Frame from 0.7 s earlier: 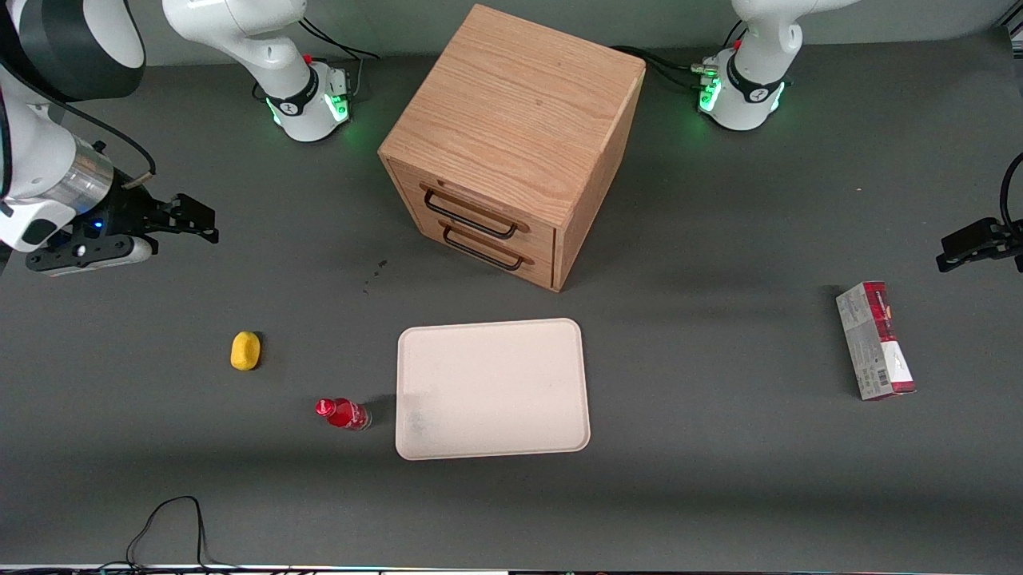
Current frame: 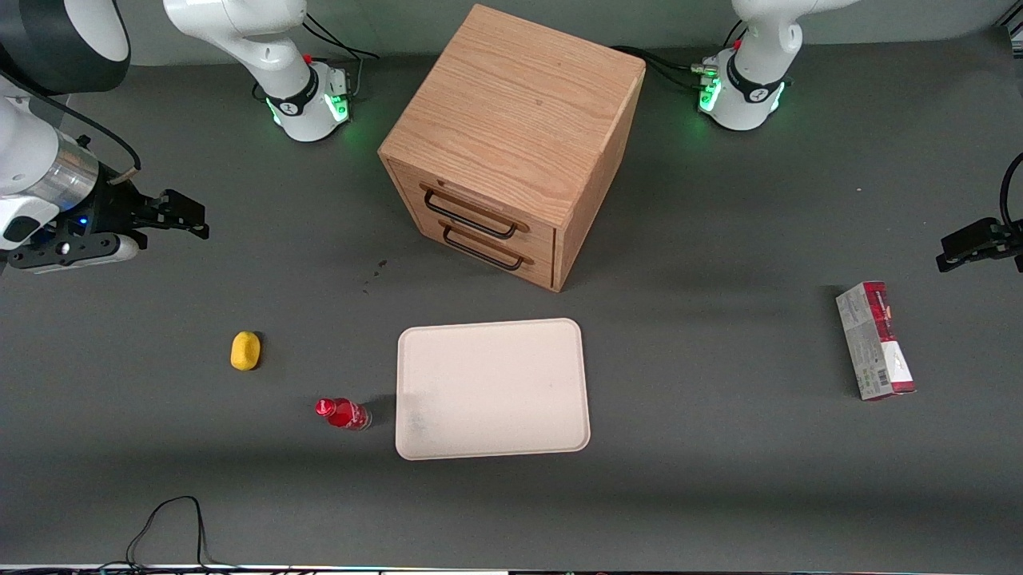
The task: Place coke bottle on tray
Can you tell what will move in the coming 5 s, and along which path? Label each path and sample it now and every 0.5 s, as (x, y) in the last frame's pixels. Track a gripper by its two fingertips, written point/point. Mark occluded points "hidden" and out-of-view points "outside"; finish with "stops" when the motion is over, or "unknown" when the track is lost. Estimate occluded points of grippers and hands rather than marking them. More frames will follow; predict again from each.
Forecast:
red coke bottle: (344, 414) (344, 414) (344, 414) (344, 414) (344, 414) (344, 414) (344, 414) (344, 414) (344, 413) (344, 407) (314, 367)
gripper: (149, 244)/(206, 234) (142, 235)/(199, 226) (140, 261)/(199, 251) (231, 309)/(291, 304) (261, 371)/(316, 370) (295, 411)/(345, 411) (300, 417)/(350, 416) (309, 411)/(356, 409) (325, 404)/(343, 403) (326, 398)/(343, 398) (295, 360)/(314, 360)

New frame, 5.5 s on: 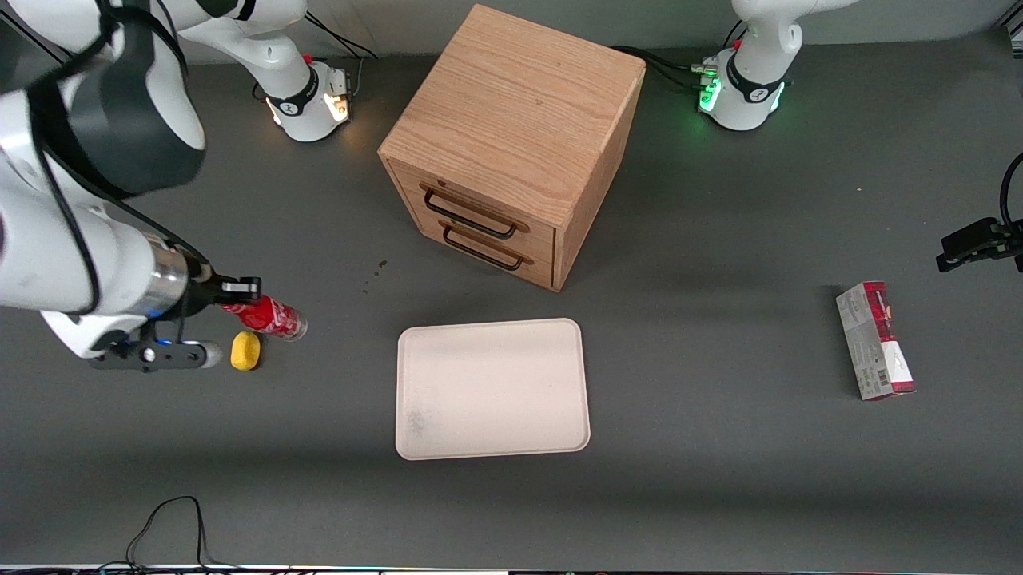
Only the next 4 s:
red coke bottle: (267, 316) (281, 329) (356, 388) (396, 414) (406, 418) stops
gripper: (236, 298)/(258, 298) (247, 307)/(268, 308) (332, 371)/(350, 375) (378, 392)/(395, 396) (389, 398)/(405, 402) (392, 398)/(407, 403) (377, 396)/(420, 408) (373, 396)/(419, 409) (334, 359)/(386, 368)

